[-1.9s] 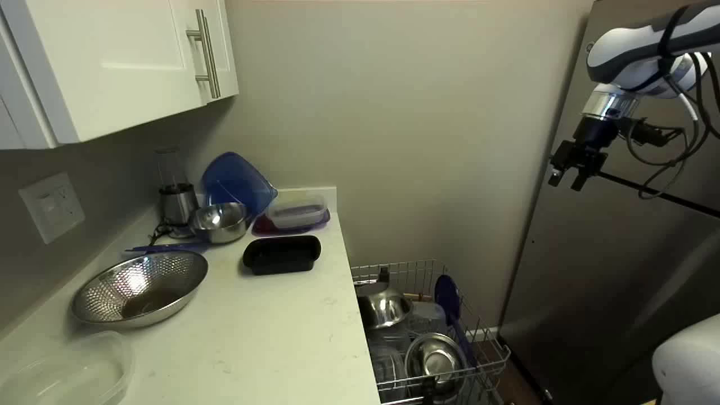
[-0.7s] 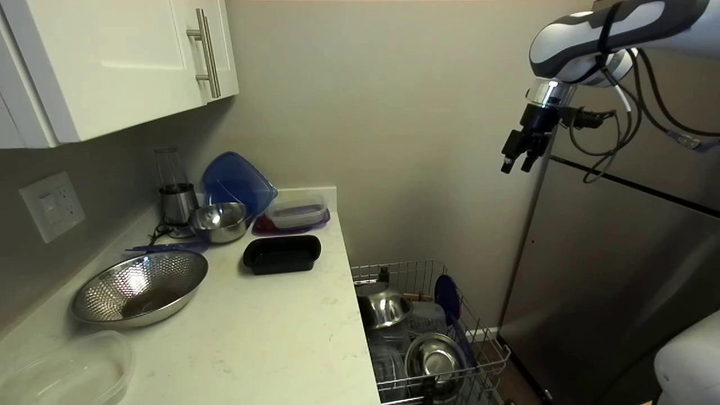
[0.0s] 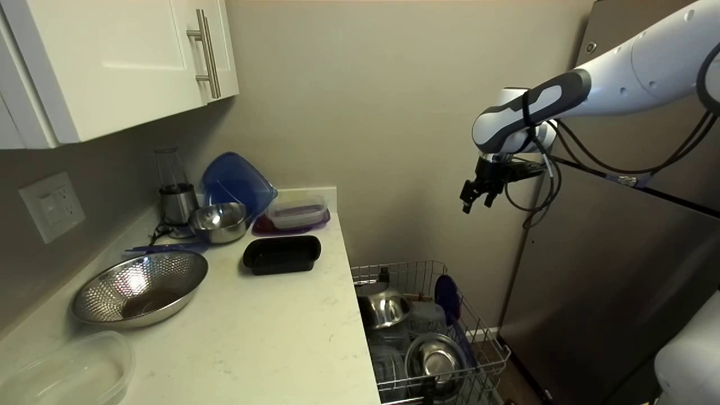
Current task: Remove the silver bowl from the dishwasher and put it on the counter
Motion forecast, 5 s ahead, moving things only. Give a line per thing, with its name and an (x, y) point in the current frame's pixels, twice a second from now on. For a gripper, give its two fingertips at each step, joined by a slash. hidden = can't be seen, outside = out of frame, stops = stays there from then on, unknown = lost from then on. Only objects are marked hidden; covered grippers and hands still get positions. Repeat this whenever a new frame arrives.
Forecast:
gripper: (486, 207)/(466, 212) (481, 218)/(460, 223) (480, 218)/(459, 223) (452, 245)/(431, 247) (433, 261)/(411, 261) (425, 277)/(403, 272) (423, 287)/(402, 277) (423, 288)/(402, 278) (423, 288)/(402, 278) (419, 295)/(399, 284) (414, 311)/(393, 299)

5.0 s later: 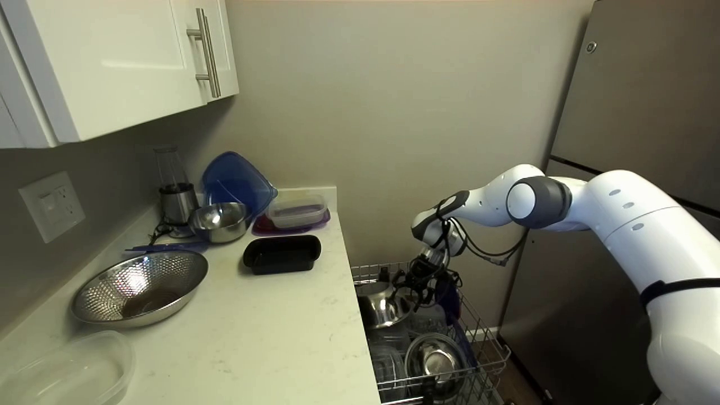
gripper: (414, 311)/(393, 299) (418, 316)/(399, 301) (421, 318)/(404, 300) (417, 319)/(403, 300) (407, 321)/(397, 300) (408, 326)/(397, 305) (405, 323)/(394, 303) (405, 324)/(392, 305) (404, 320)/(392, 299) (403, 316)/(393, 295) (406, 306)/(397, 285)

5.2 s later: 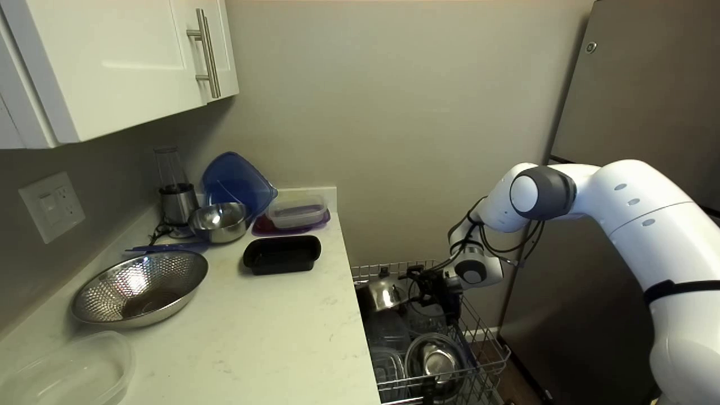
silver bowl: (380, 296) (379, 294) (376, 292) (374, 291) (372, 291) (370, 291) (367, 287) (365, 278) (364, 269) (368, 259) (374, 251)
gripper: (408, 300)/(399, 279) (405, 299)/(396, 278) (401, 296)/(393, 274) (398, 292)/(391, 270) (394, 291)/(388, 273) (386, 281)/(384, 272) (379, 272)/(378, 267) (376, 261)/(375, 257) (371, 243)/(370, 241) (372, 235)/(372, 234) (376, 221)/(376, 220)

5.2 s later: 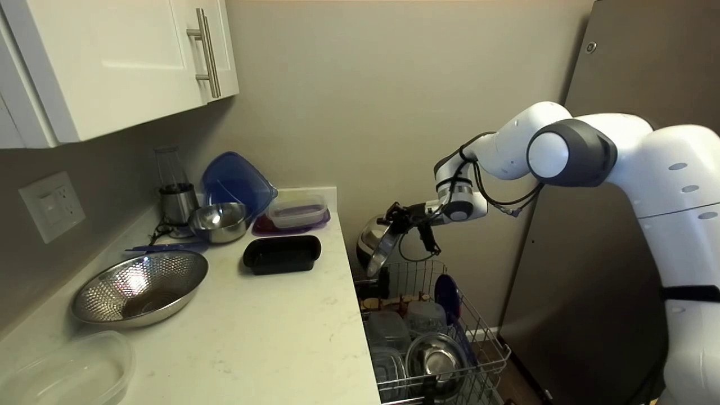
silver bowl: (377, 247) (384, 258) (396, 259) (413, 252) (422, 245) (423, 240) (421, 239) (411, 231) (370, 201) (331, 179) (297, 178)
gripper: (378, 224)/(377, 222) (378, 237)/(377, 236) (383, 246)/(382, 246) (395, 244)/(394, 245) (404, 245)/(403, 246) (408, 248)/(407, 249) (409, 249)/(408, 250) (404, 240)/(403, 242) (365, 206)/(365, 208) (340, 190)/(341, 192) (320, 187)/(321, 189)

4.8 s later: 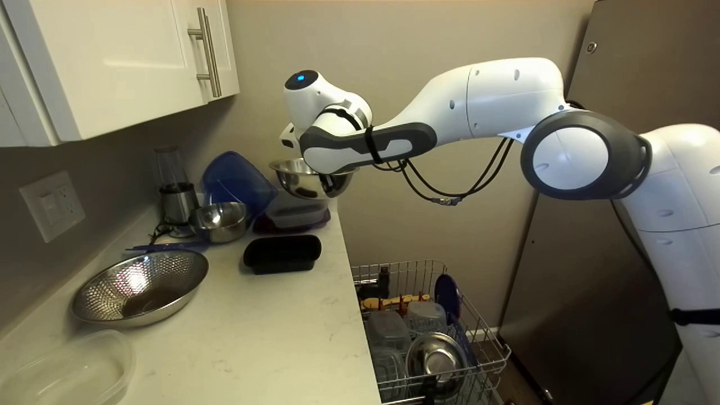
silver bowl: (312, 178) (276, 179) (273, 195) (272, 213) (270, 222) (267, 223) (255, 229) (256, 227) (261, 226) stops
gripper: (328, 188)/(329, 190) (306, 188)/(308, 189) (295, 199)/(297, 200) (306, 212)/(308, 213) (311, 228)/(312, 229) (307, 229)/(309, 230) (297, 234)/(299, 235) (295, 231)/(303, 236) (289, 221)/(308, 233) (286, 194)/(311, 211) (306, 175)/(329, 193)

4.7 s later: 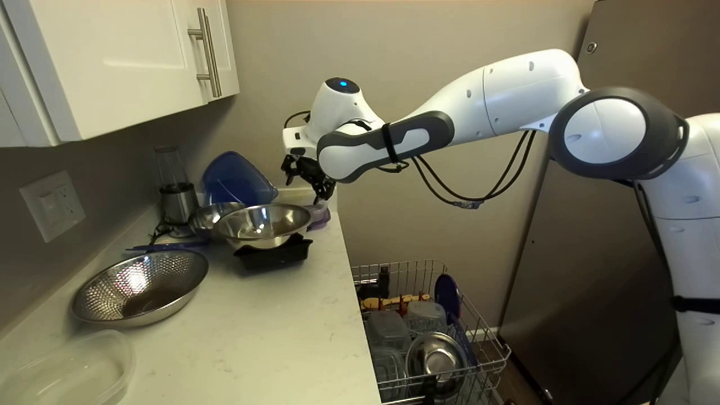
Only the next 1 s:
gripper: (291, 184)/(315, 202) (322, 170)/(342, 189) (346, 175)/(363, 195)

